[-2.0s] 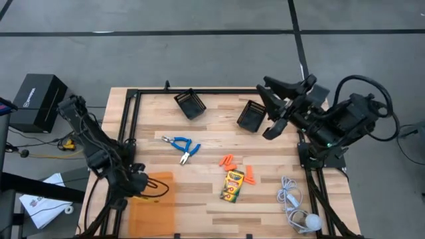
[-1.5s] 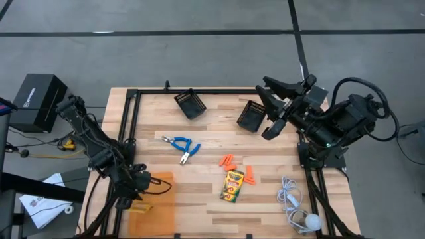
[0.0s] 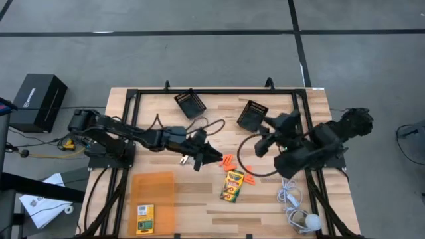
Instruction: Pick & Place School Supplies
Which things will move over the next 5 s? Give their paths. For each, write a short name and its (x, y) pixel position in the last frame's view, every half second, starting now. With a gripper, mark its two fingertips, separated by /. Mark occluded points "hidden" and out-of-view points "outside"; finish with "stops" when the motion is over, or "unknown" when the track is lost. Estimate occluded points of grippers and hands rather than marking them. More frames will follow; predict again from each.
yellow crayon box: (232, 186) (232, 186) (232, 186) (232, 186) (232, 186) (234, 186) (235, 186) (238, 187) stops
robot's left gripper: (223, 156)/(223, 159) (222, 161)/(222, 164) (223, 151)/(222, 154) (222, 153)/(222, 155) (221, 157)/(220, 159) (219, 157)/(219, 159) (219, 157)/(219, 159) (218, 158)/(218, 160) (218, 158)/(218, 160) (204, 170)/(203, 172) (212, 159)/(211, 161)
robot's right gripper: (256, 121)/(261, 117) (246, 147)/(251, 145) (238, 177)/(238, 176) (235, 189)/(235, 189) (233, 186)/(233, 186) (234, 186)/(234, 186) (239, 187)/(239, 187) (242, 191)/(242, 191) (244, 190)/(244, 190) (244, 190)/(244, 190) (241, 193)/(241, 193)

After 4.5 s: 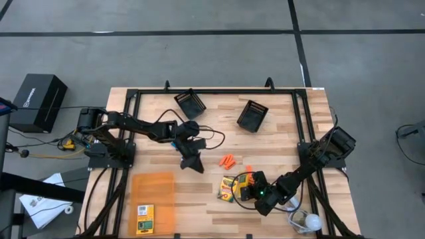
yellow crayon box: (242, 186) (241, 186) (240, 185) (236, 185) (233, 184) (235, 182) (235, 182) (238, 182) stops
robot's left gripper: (204, 170)/(203, 172) (212, 159)/(211, 161) (225, 154)/(224, 156) (232, 147)/(231, 150) (228, 149)/(227, 152) (228, 151)/(227, 154) (228, 153)/(227, 155) (228, 154)/(227, 156) (228, 154)/(227, 156) (226, 157)/(225, 159) (235, 160)/(232, 164)

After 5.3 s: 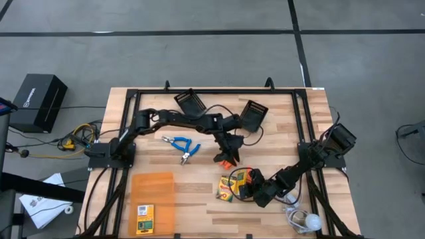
yellow crayon box: (241, 183) (241, 183) (241, 183) (241, 183) (241, 183) (240, 183) (239, 182) (241, 164) (242, 155) (242, 150) (231, 147)
robot's left gripper: (239, 163)/(236, 166) (240, 164)/(237, 168) (240, 165)/(238, 169) (244, 166)/(241, 170) (245, 168)/(242, 172) (243, 174)/(241, 177) (243, 175)/(243, 175) (248, 158)/(248, 158) (246, 148)/(246, 148) (245, 143)/(245, 143) (235, 142)/(235, 142)

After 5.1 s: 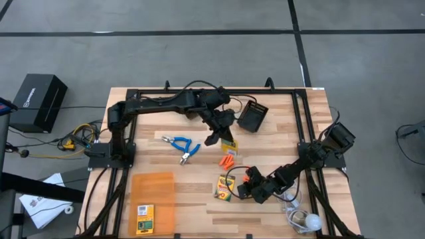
yellow crayon box: (229, 147) (198, 153) (163, 174) (145, 200) (146, 207) (149, 205) (152, 202) stops
robot's left gripper: (233, 141)/(233, 141) (208, 141)/(208, 141) (162, 174)/(162, 174) (151, 200)/(151, 200) (152, 202)/(151, 203) (158, 199)/(157, 204) (176, 190)/(174, 194) (197, 145)/(197, 145) (201, 128)/(201, 128) (209, 131)/(209, 131) (226, 156)/(226, 156)
robot's right gripper: (239, 187)/(239, 187) (239, 186)/(239, 186) (238, 186)/(238, 186) (238, 186)/(238, 186) (237, 185)/(237, 185) (236, 183)/(236, 183) (235, 178)/(236, 177) (231, 160)/(231, 159) (229, 144)/(229, 144) (226, 134)/(226, 134) (238, 124)/(238, 124)

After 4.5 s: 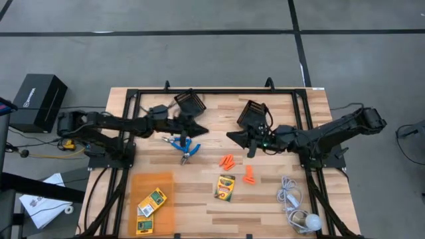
robot's left gripper: (209, 131)/(209, 131) (226, 156)/(226, 156) (224, 174)/(224, 174) (219, 186)/(219, 186) (220, 185)/(219, 185) (219, 184)/(219, 184) (221, 184)/(221, 184) (217, 185)/(217, 185) (216, 186)/(216, 186) (216, 187)/(216, 187) (218, 180)/(218, 180)
robot's right gripper: (226, 134)/(226, 134) (238, 124)/(238, 124) (246, 121)/(246, 121) stops

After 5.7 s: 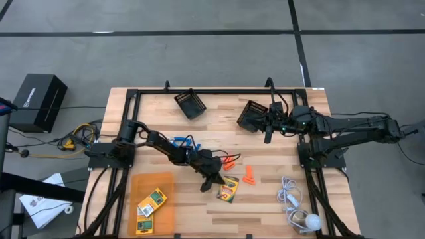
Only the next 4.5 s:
robot's left gripper: (225, 185)/(225, 185) (223, 186)/(223, 186) (215, 186)/(215, 186) (215, 185)/(215, 185) (215, 181)/(215, 181) (217, 152)/(217, 152) (220, 135)/(220, 137) (217, 139)/(217, 141) (212, 145)/(212, 148) (212, 146)/(212, 148)
robot's right gripper: (246, 119)/(246, 119) (246, 119)/(246, 119) (246, 119)/(246, 119) (246, 119)/(246, 119) (246, 122)/(246, 122) (250, 146)/(250, 146) (241, 168)/(242, 167) (230, 180)/(231, 178) (227, 179)/(229, 177) (228, 175)/(230, 173)

